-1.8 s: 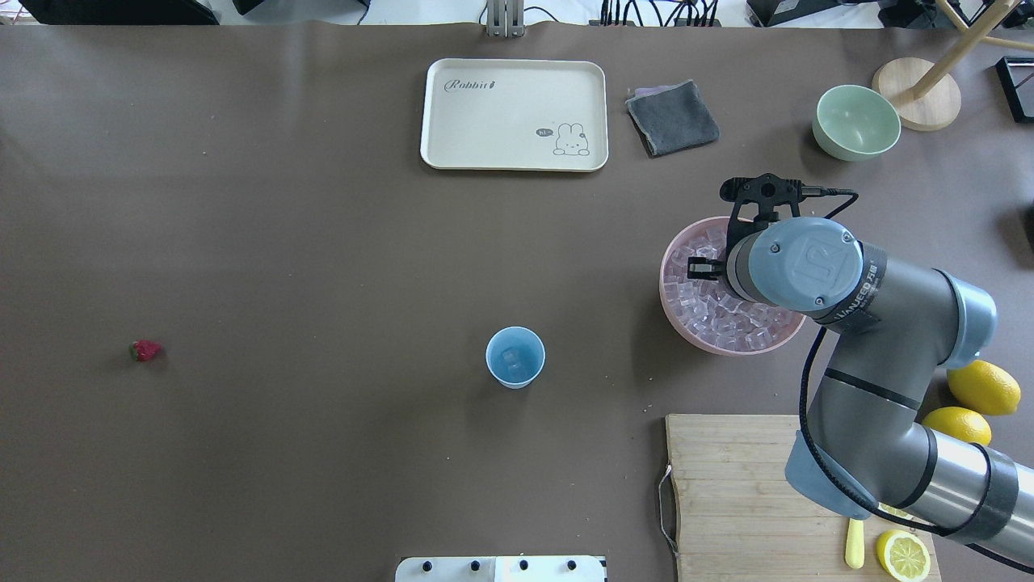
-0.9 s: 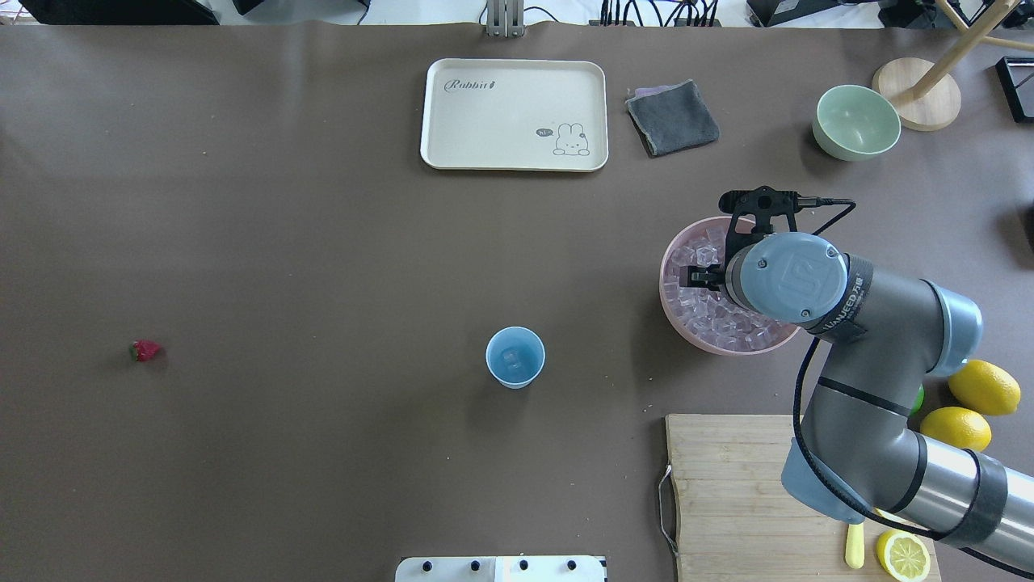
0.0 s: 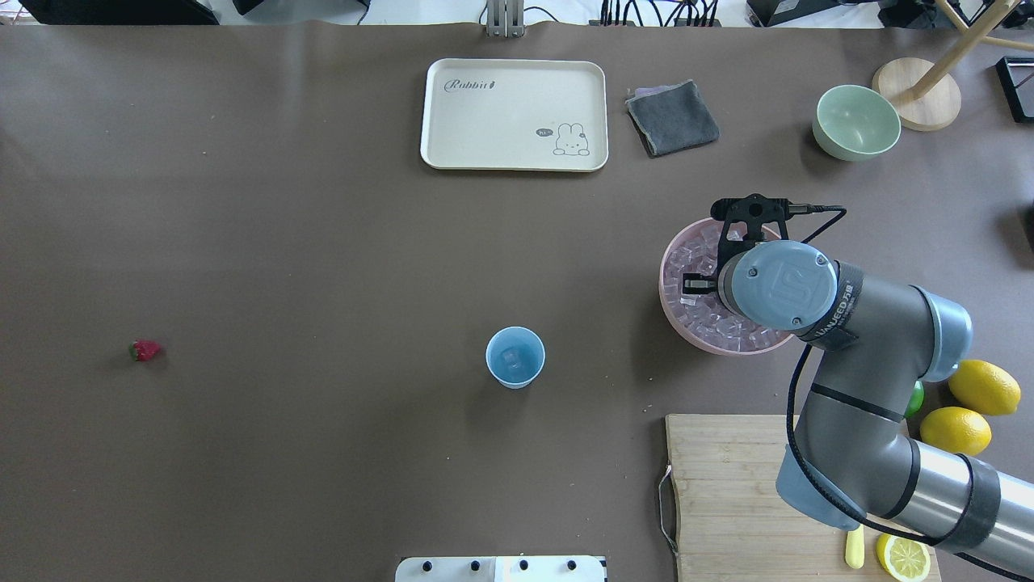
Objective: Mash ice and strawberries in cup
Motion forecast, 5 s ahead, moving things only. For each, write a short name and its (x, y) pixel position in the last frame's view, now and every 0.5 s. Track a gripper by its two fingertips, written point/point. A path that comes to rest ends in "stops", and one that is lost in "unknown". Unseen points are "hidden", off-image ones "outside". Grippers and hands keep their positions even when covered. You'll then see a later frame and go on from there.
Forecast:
clear ice cube: hidden hidden hidden hidden (635, 233) (594, 258) hidden hidden hidden hidden hidden
robot's right gripper: (712, 285)/(737, 285) (714, 282)/(731, 283) (722, 275)/(739, 276) (704, 243)/(722, 244) (644, 212)/(662, 213) (583, 238)/(601, 238) (543, 283)/(560, 282) (528, 315)/(546, 312) (515, 324)/(532, 320) (510, 325)/(526, 320) (503, 324)/(519, 318)

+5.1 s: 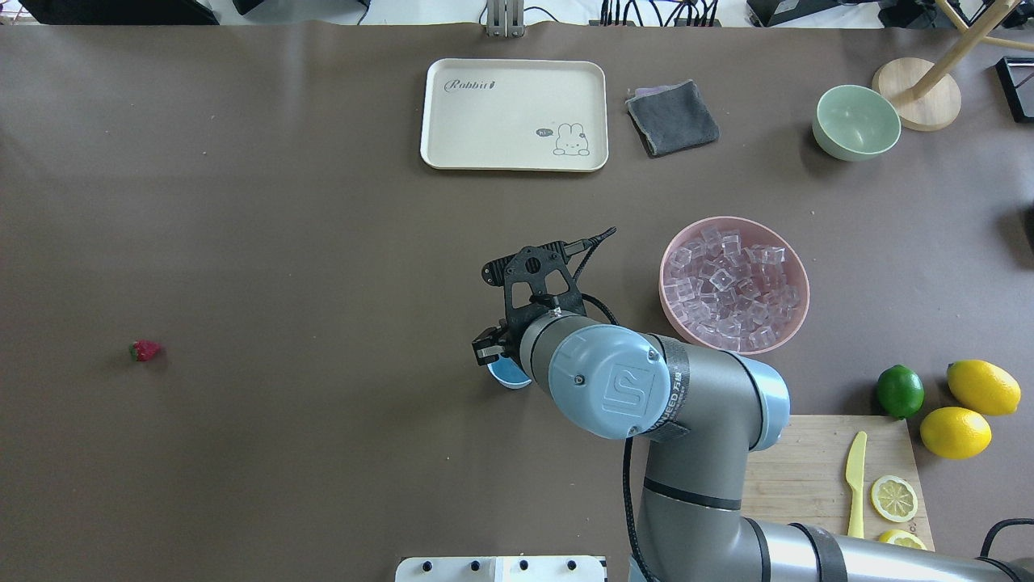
robot's left gripper: outside outside/(9, 22) outside/(11, 16) outside/(11, 14) outside/(34, 40) (48, 82)/(93, 106) (117, 167)/(154, 194) (157, 250)/(185, 283) (153, 280)/(174, 320) (134, 291)/(151, 334) (132, 307)/(148, 352)
robot's right gripper: (503, 325)/(519, 320) (496, 337)/(518, 329) (480, 326)/(545, 305) (559, 235)/(624, 220) (678, 163)/(743, 156) (781, 146)/(847, 143) (850, 130)/(919, 131) (903, 126)/(975, 131) (925, 128)/(998, 134) stops

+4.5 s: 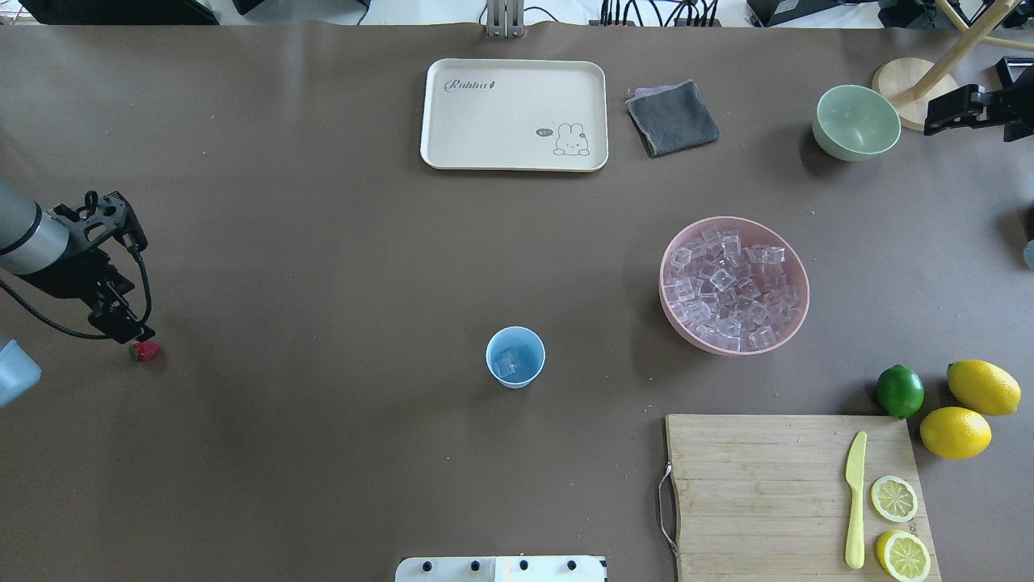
red strawberry: (145, 351) (145, 351) (145, 351) (145, 351) (147, 350) (148, 320) (189, 255) (277, 231) (389, 271) (485, 308) (507, 320)
robot's left gripper: (132, 292)/(149, 335) (133, 309)/(149, 353) (133, 326)/(146, 369) (134, 337)/(143, 370) (143, 342)/(149, 365) (143, 328)/(148, 345) (173, 255)/(178, 271) (269, 200)/(277, 215) (391, 247)/(401, 263) (488, 312)/(500, 328) (504, 321)/(516, 338)
robot's right gripper: (929, 128)/(1003, 133) (931, 127)/(1005, 132) (932, 126)/(1006, 131) (932, 127)/(1006, 132) (935, 128)/(1009, 133) (937, 130)/(1011, 135) (924, 139)/(998, 144) (903, 153)/(975, 156) (898, 158)/(969, 162) stops

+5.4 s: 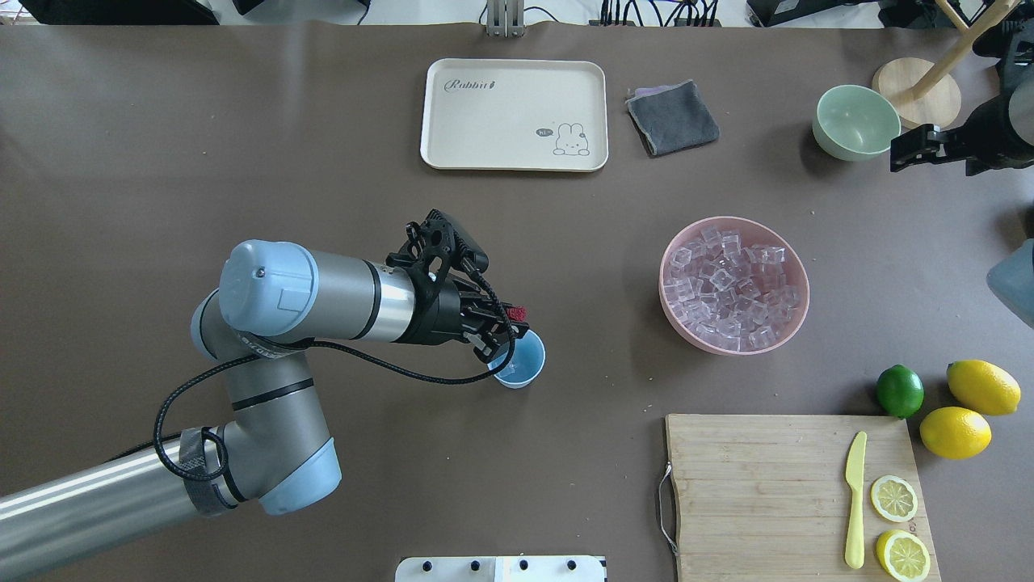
red strawberry: (515, 314) (515, 320) (515, 326) (523, 346) (527, 356) stops
robot's left gripper: (510, 314)/(523, 330) (507, 311)/(520, 327) (508, 322)/(521, 338) (511, 329)/(523, 345) (497, 309)/(528, 350) (459, 240)/(493, 281) (358, 163)/(390, 195) (177, 116)/(216, 137) outside/(28, 119) outside outside
robot's right gripper: (894, 165)/(965, 168) (895, 166)/(965, 169) (896, 167)/(966, 170) (896, 166)/(967, 169) (896, 166)/(967, 169) (896, 166)/(966, 169) (890, 167)/(960, 170) (878, 160)/(947, 162) (850, 167)/(918, 167) (867, 157)/(935, 152) (958, 131)/(1029, 119)

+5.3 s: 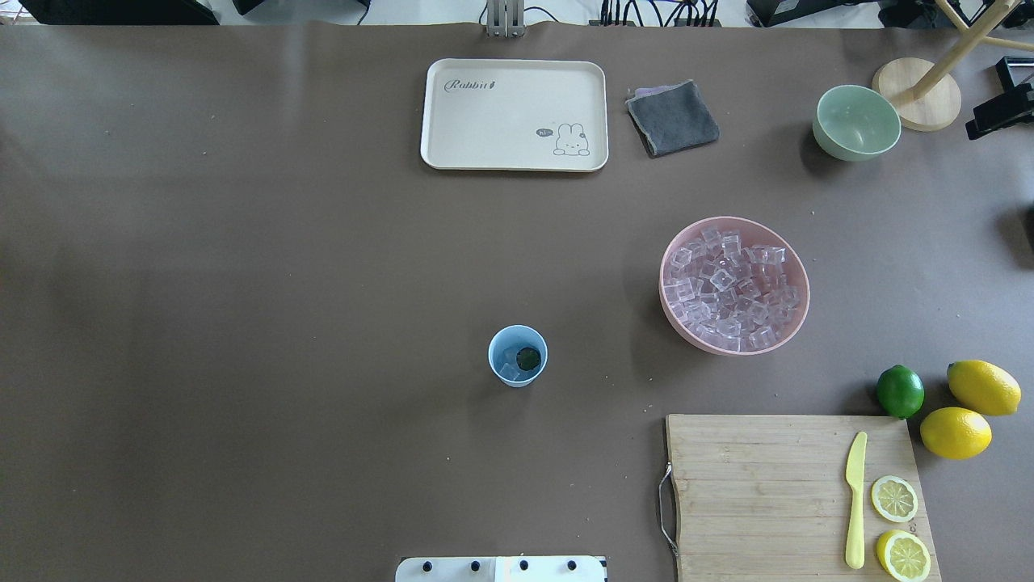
steel muddler with black tip: hidden hidden hidden hidden hidden hidden hidden hidden hidden (34, 124) (117, 133)
robot's left gripper: outside outside outside outside outside outside outside outside outside (18, 82)/(32, 88) (137, 74)/(146, 83)
robot's right gripper: (971, 132)/outside (978, 132)/outside (987, 127)/outside (991, 122)/outside (992, 120)/outside (993, 117)/outside (995, 116)/outside (995, 114)/outside (993, 112)/outside (991, 103)/outside (1006, 92)/outside

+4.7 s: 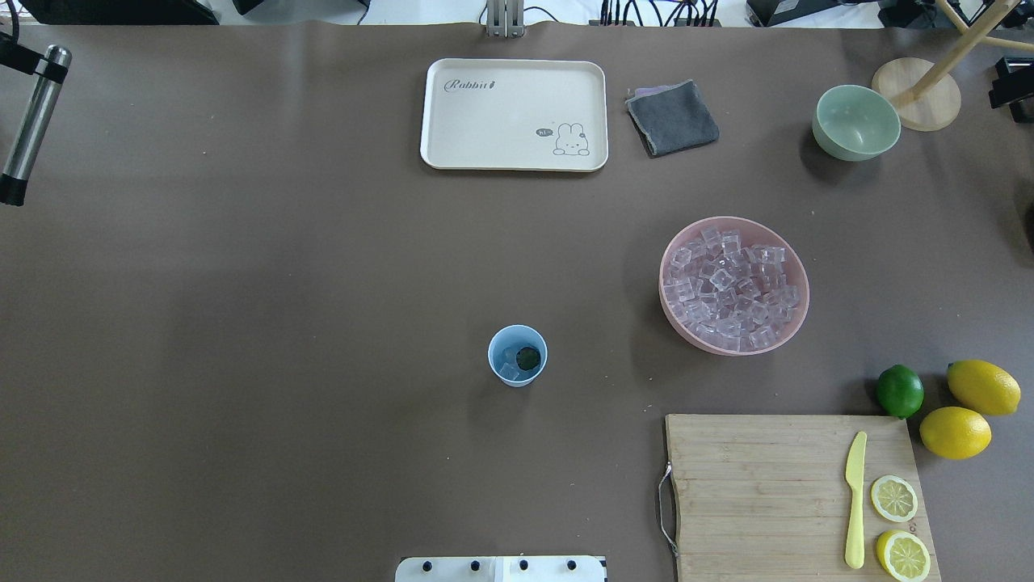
steel muddler with black tip: (34, 124) (168, 142) (308, 190) (425, 246) (468, 260) (497, 252) (499, 254) (497, 259) (501, 264) (510, 269) (515, 275)
robot's left gripper: (53, 70)/(65, 77) (195, 83)/(203, 92) (320, 127)/(326, 135) (446, 189)/(452, 198) (478, 193)/(484, 202) (495, 180)/(501, 190) (492, 214)/(496, 228) (485, 208)/(490, 224) (500, 202)/(505, 220) (511, 214)/(516, 232) (521, 227)/(527, 245)
robot's right gripper: (996, 100)/outside (1008, 91)/outside (1011, 100)/outside (1013, 107)/outside (1018, 105)/outside (1022, 101)/outside stops

